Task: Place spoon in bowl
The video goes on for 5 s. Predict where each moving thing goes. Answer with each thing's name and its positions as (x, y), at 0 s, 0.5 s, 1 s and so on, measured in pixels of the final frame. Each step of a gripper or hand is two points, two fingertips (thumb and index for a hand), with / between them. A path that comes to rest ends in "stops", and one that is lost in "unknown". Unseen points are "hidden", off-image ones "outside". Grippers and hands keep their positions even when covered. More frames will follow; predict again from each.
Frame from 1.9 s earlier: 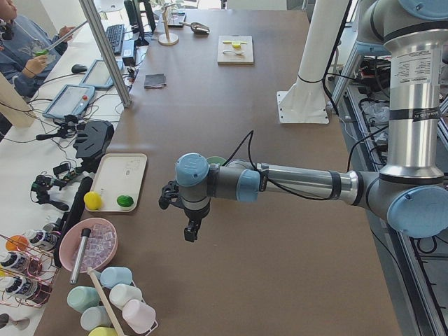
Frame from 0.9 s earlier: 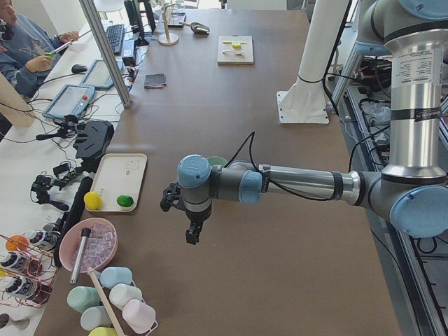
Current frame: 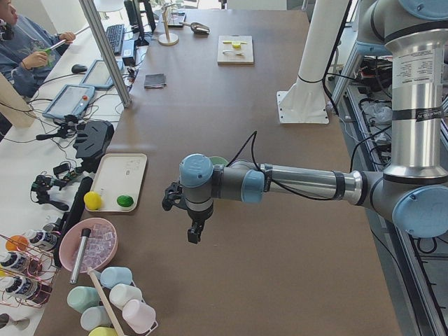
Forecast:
green bowl: (214, 169) (214, 169) (214, 169) (214, 169) (214, 169) (214, 169) (214, 170) (214, 171) (212, 163) (209, 152) (213, 126)
left gripper: (191, 242)/(196, 244) (192, 240)/(197, 242) (192, 238)/(197, 240) (193, 232)/(198, 234) (195, 218)/(200, 219) (198, 204)/(202, 205) (200, 195)/(204, 196) (203, 190)/(207, 191) (203, 179)/(207, 180) (202, 166)/(206, 167) (208, 136)/(212, 136)
hand on the left: (44, 52)/(48, 55) (46, 53)/(50, 57) (48, 57)/(52, 60) (50, 60)/(54, 63) stops

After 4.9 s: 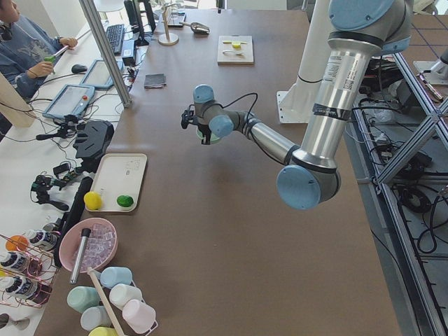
green bowl: (209, 133) (225, 102) (230, 98) (232, 98) (232, 98) (232, 98) (232, 98) (232, 98) (232, 98) hidden hidden
left gripper: (204, 144)/(208, 144) (224, 111)/(227, 111) (229, 108)/(232, 108) (230, 107)/(233, 107) (230, 105)/(233, 105) (229, 103)/(232, 103) (228, 102)/(231, 102) (226, 103)/(229, 103) (224, 105)/(227, 105) (217, 117)/(220, 118) (210, 129)/(214, 131)
right gripper: (218, 13)/(221, 13) (218, 24)/(220, 24) (221, 38)/(224, 38) (224, 46)/(226, 46) (226, 48)/(228, 48) (227, 50)/(229, 50) (227, 51)/(229, 51) (225, 50)/(227, 50) (224, 51)/(226, 51) (221, 63)/(224, 63) (219, 75)/(222, 75)

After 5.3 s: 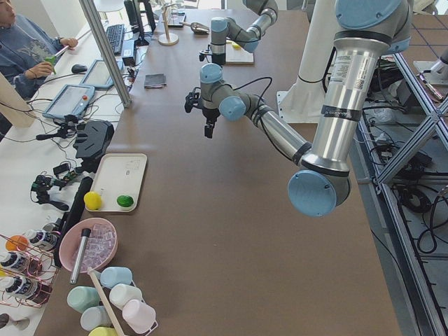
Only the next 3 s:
left gripper: (206, 136)/(211, 138) (204, 152)/(208, 153) (201, 167)/(206, 168) (198, 182)/(203, 184) (202, 200)/(207, 202) (207, 219)/(212, 220) (211, 237)/(216, 238)
right gripper: (218, 83)/(221, 83) (215, 68)/(217, 68) (212, 54)/(214, 54) (209, 40)/(211, 40) (214, 32)/(216, 32) (219, 24)/(221, 24) (223, 17)/(225, 17)

